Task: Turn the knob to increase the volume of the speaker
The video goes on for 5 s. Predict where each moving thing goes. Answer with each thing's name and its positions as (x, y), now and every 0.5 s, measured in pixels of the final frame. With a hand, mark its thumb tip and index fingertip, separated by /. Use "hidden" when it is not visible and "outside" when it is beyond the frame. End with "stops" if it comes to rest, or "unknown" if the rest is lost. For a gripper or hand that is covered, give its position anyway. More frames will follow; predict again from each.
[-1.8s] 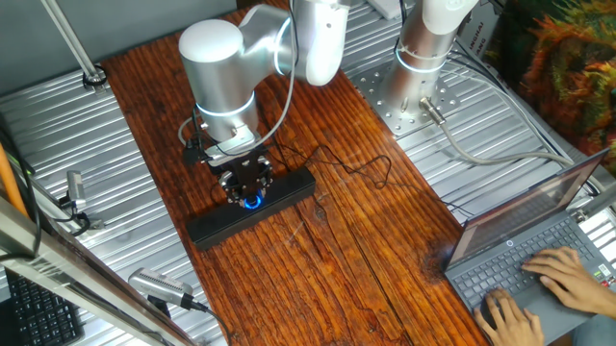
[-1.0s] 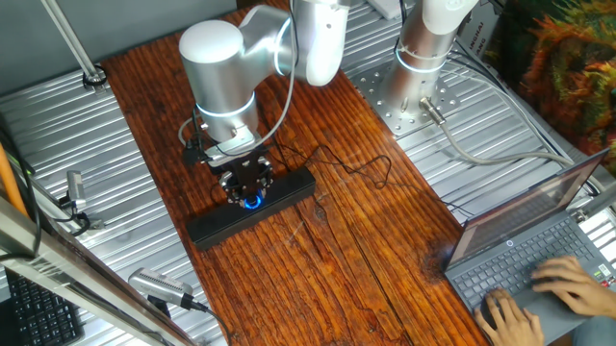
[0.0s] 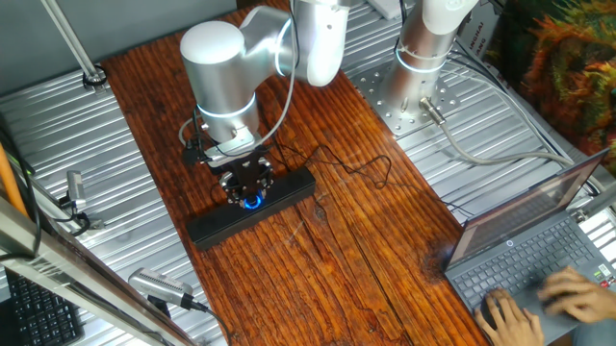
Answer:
hand on the right: (565, 308)/(547, 310) (566, 307)/(547, 308) (567, 306)/(547, 306) (564, 311)/(552, 309) (570, 320)/(552, 310) (568, 321)/(552, 314) stops

